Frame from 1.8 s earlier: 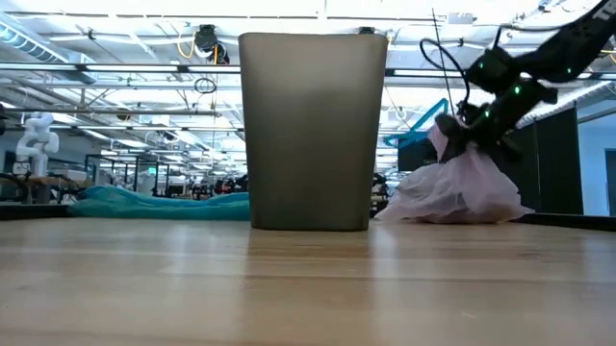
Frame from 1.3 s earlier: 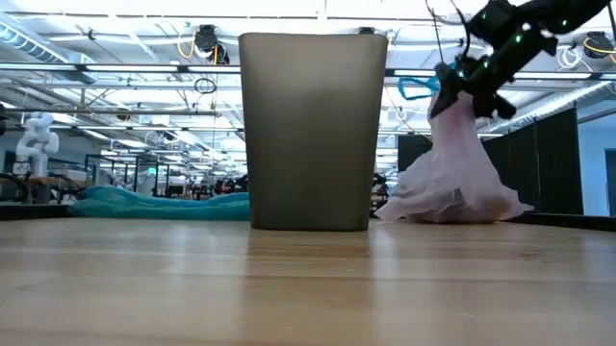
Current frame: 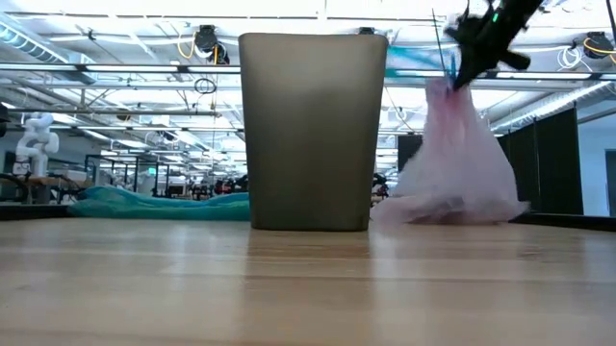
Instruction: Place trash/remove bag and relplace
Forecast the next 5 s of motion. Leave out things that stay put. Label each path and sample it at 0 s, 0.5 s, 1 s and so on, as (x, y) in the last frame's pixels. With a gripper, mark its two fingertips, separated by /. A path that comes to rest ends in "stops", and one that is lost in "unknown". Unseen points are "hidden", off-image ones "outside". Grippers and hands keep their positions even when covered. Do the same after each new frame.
pink trash bag with blue drawstring: (452, 170) (451, 192) (450, 196) (452, 188) (450, 192) stops
robot's left gripper: outside outside outside outside outside outside outside outside (204, 70)/(206, 68) (182, 137)/(182, 136) (210, 174)/(210, 173)
robot's right gripper: (454, 98)/(454, 98) (451, 189)/(451, 189) (454, 221)/(454, 221) (449, 154)/(449, 154) (447, 132)/(463, 135) (443, 156)/(443, 156) (442, 188)/(442, 188) (437, 74)/(437, 74) (440, 41)/(442, 42) (438, 40)/(441, 41) (431, 35)/(436, 38)

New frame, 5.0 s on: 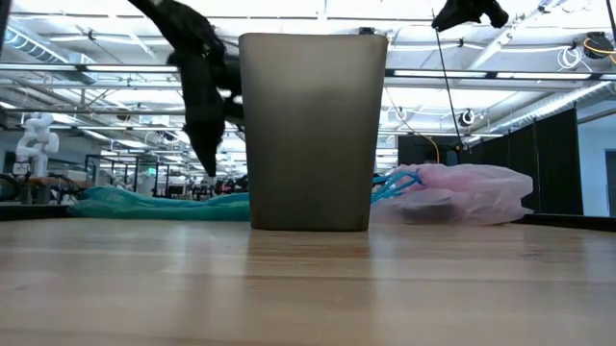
green trash bag: (181, 205) (181, 204) (187, 185) (202, 137) (217, 89) (228, 65) (235, 59) (242, 53) (248, 38) (268, 24) (313, 17)
robot's left gripper: (210, 174)/(210, 173) (208, 204)/(210, 205) (213, 164)/(213, 164) (206, 58)/(206, 58) outside outside outside outside outside outside outside
robot's right gripper: (431, 35)/(436, 38) (430, 34)/(437, 39) (429, 29)/(436, 34) (415, 1)/(420, 8) outside outside outside outside/(252, 4) outside outside outside

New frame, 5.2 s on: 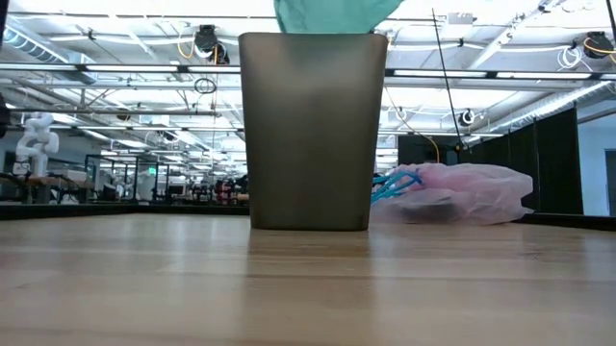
green trash bag: (335, 15) (358, 10) (339, 17) (354, 17) (373, 16) (378, 18) (364, 23) (351, 28) (332, 32) (328, 35) (320, 41)

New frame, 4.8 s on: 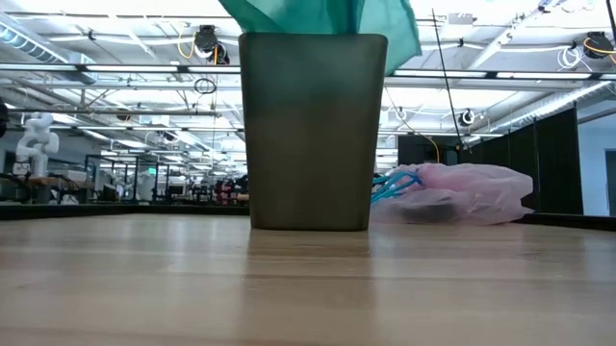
green trash bag: (325, 38) (312, 44) (310, 43) (299, 44) (298, 44) (299, 45) (296, 47) (283, 48) (268, 47) (253, 46) (249, 51)
dark grey trash bin: (312, 130) (312, 130) (312, 130) (312, 130) (312, 130) (312, 130) (312, 130) (308, 128) (297, 124) (287, 119) (283, 117)
robot's right gripper: outside outside outside outside outside outside (356, 31)/(356, 31) (308, 41)/(308, 41) (285, 81)/(285, 81) (243, 83)/(243, 83) (300, 61)/(300, 61)

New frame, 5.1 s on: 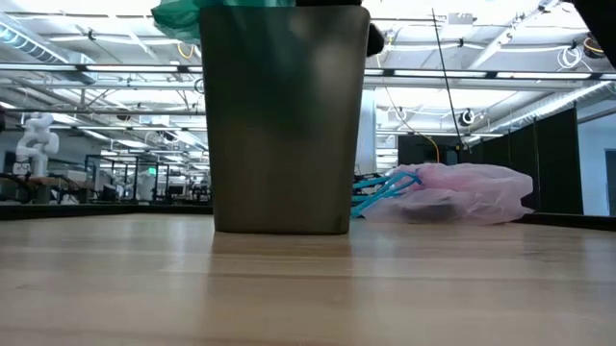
green trash bag: (248, 52) (252, 56) (262, 61) (267, 63) (269, 65) (270, 66) (273, 70) (279, 76) (284, 82) stops
robot's left gripper: outside outside outside outside outside outside outside outside (276, 24)/(276, 24) outside (240, 10)/(240, 10)
robot's right gripper: (302, 75)/(302, 75) (330, 38)/(330, 38) outside outside outside/(284, 1) outside outside outside stops

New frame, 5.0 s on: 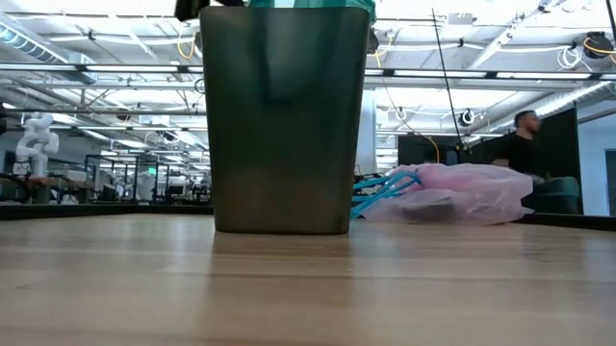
green trash bag: (288, 85) (286, 91) (283, 95) (281, 97) (274, 116) (269, 121) stops
dark grey trash bin: (283, 117) (276, 116) (266, 114) stops
robot's left gripper: (240, 10)/(240, 10) (277, 72)/(277, 72) (271, 99)/(271, 99) (271, 26)/(271, 26) outside outside outside outside (189, 3)/outside (190, 2)/outside (196, 3)/outside
robot's right gripper: outside outside outside outside (268, 37)/(268, 37) (249, 85)/(249, 85) (242, 17)/(253, 32) outside/(269, 12) outside outside (224, 20)/(226, 22)

